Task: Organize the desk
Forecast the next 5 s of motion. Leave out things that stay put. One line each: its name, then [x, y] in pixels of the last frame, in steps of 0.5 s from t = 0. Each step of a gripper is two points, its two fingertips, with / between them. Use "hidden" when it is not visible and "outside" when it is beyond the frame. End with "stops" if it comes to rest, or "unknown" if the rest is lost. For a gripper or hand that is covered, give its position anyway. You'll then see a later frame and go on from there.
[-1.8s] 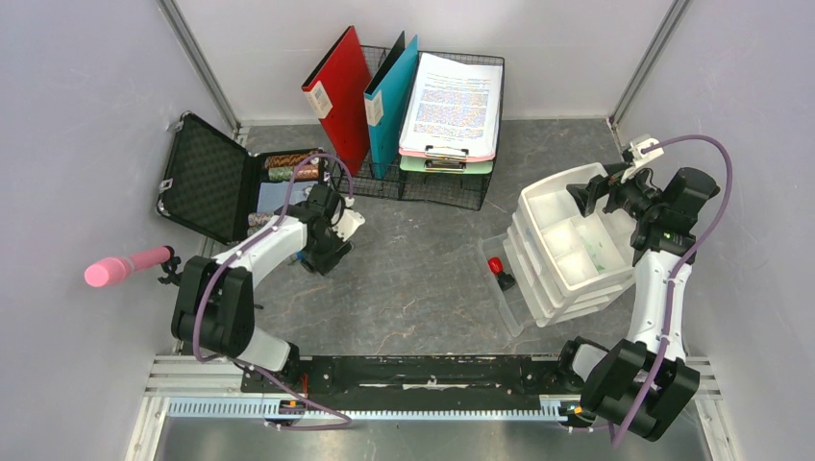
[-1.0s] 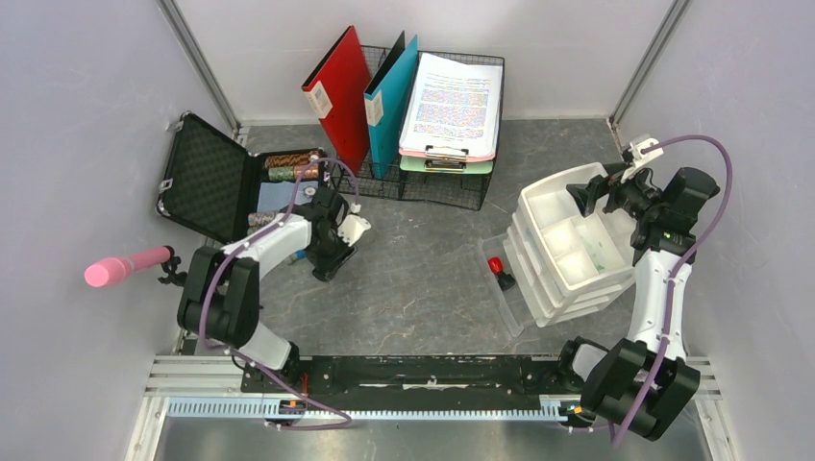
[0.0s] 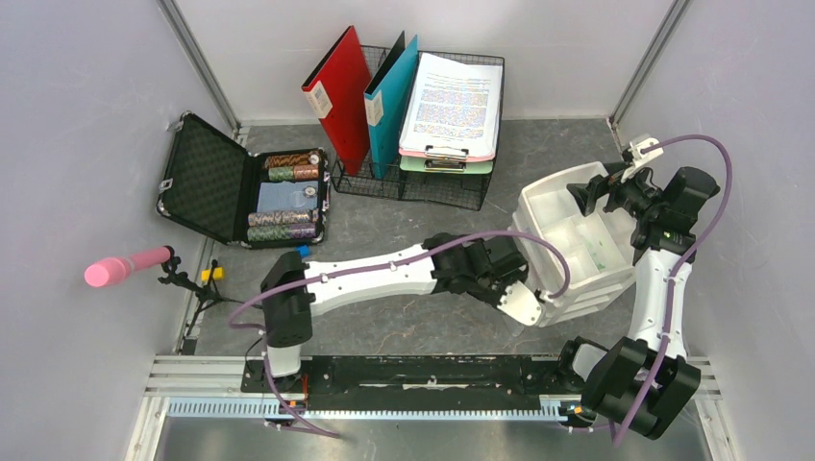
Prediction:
robot's left gripper: [495, 272]/[486, 286] [513, 285]/[503, 297] [487, 266]/[470, 298] [351, 225]/[361, 262] [295, 243]/[314, 273] [270, 255]/[291, 278] [279, 253]/[299, 274] [289, 248]/[308, 269] [293, 254]/[309, 273] [310, 265]/[315, 275] [395, 247]/[395, 260]

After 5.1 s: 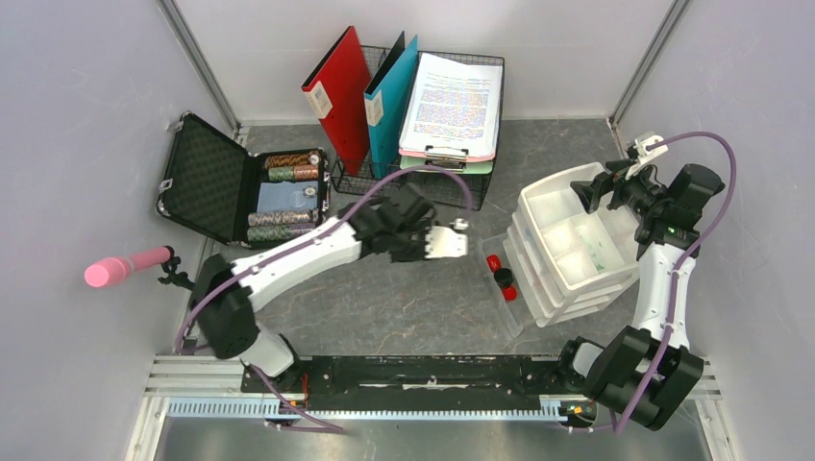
red and black stamp: [507, 285] [507, 288] [507, 289] hidden hidden hidden hidden [532, 304] stops
robot's left gripper: [414, 242]/[414, 256] [478, 260]/[474, 273] [493, 260]/[488, 272] [503, 276]/[496, 287] [509, 274]/[498, 289] [503, 273]/[488, 294] [498, 274]/[493, 304] [506, 274]/[513, 300] [511, 270]/[521, 293] [503, 277]/[512, 299] [503, 276]/[512, 298]

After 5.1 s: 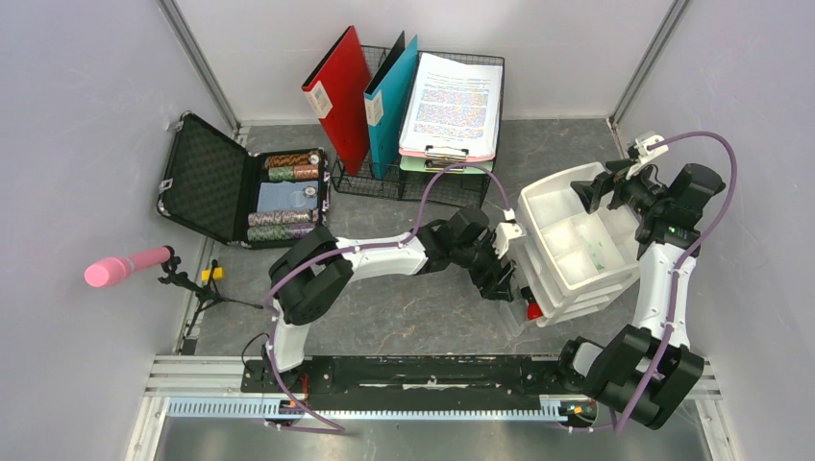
blue and grey stamp: hidden hidden hidden [514, 305] [515, 304] [522, 302] [530, 299] stops
clear plastic drawer: [520, 281] [520, 281] [520, 281] [520, 281] [521, 281] [526, 279] [533, 276] stops
robot's left gripper: [503, 277]/[512, 298] [510, 293]/[517, 314] [511, 300]/[515, 323] [488, 275]/[493, 305] [473, 279]/[486, 303] [494, 272]/[511, 293] [494, 274]/[513, 296] [465, 257]/[480, 288] [400, 221]/[417, 255] [337, 215]/[363, 242] [328, 213]/[356, 239]
robot's right gripper: [573, 184]/[605, 166] [573, 184]/[605, 166] [573, 184]/[605, 166] [573, 184]/[605, 166] [573, 184]/[605, 166] [574, 184]/[606, 166] [575, 183]/[607, 165] [583, 179]/[618, 166] [552, 163]/[586, 136] [459, 254]/[464, 215] [490, 275]/[488, 240]

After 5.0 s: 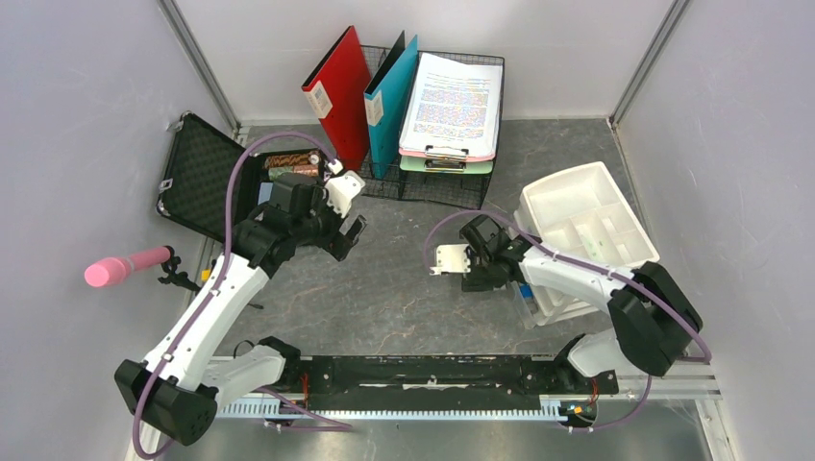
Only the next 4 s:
clear plastic drawer: [535, 275] [549, 274] [565, 274] stops
white drawer organizer: [582, 242] [589, 244] [598, 246] stops
robot's left gripper: [329, 214]/[356, 239] [332, 216]/[359, 241] [332, 216]/[359, 241] [331, 216]/[359, 242] [325, 214]/[354, 239] [305, 206]/[339, 229] [267, 184]/[312, 201] [258, 179]/[304, 191] [258, 187]/[302, 196]
robot's right gripper: [492, 275]/[490, 240] [519, 267]/[518, 232] [524, 266]/[524, 231] [531, 270]/[530, 234] [518, 267]/[522, 231] [508, 203]/[538, 171] [548, 167]/[597, 148] [578, 174]/[634, 160] [572, 178]/[625, 164]

